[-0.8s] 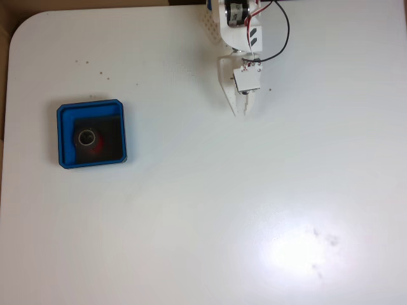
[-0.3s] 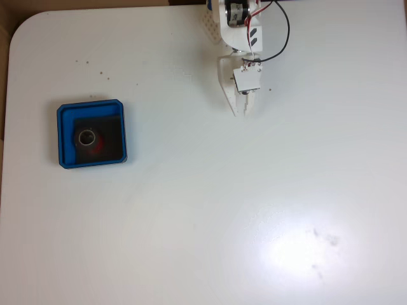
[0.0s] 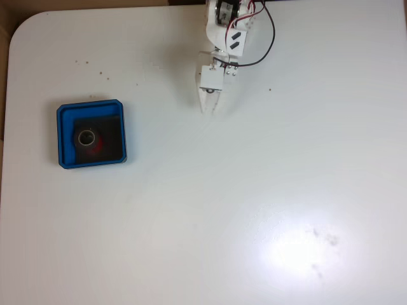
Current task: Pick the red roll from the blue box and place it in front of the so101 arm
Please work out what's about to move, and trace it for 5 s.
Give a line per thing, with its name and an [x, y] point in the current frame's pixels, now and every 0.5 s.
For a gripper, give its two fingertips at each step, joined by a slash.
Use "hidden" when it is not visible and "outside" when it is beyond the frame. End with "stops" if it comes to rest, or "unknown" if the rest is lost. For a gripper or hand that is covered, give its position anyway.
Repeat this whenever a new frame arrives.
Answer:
red tape roll: [88, 140] [88, 140] [88, 140] [88, 140] [88, 140] [88, 140] [88, 140] [86, 139] [79, 136] [80, 132] [167, 136]
gripper: [208, 115]/[208, 115] [154, 89]/[155, 89] [141, 79]/[141, 80] [117, 101]/[117, 101] [88, 137]/[89, 138] [87, 142]/[88, 153] [93, 143]/[93, 155] [93, 144]/[94, 151] [94, 143]/[94, 144] [80, 137]/[80, 137] [168, 143]/[169, 144]

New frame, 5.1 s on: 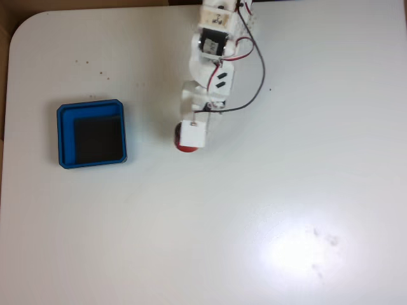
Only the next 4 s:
red tape roll: [188, 137] [224, 128] [229, 127] [234, 126] stops
gripper: [192, 145]/[193, 145] [232, 134]/[232, 135] [231, 131]/[232, 131] [245, 130]/[246, 130] [245, 130]/[246, 130] [248, 134]/[254, 135] [238, 115]/[245, 115] [236, 118]/[242, 118] [237, 118]/[243, 118]

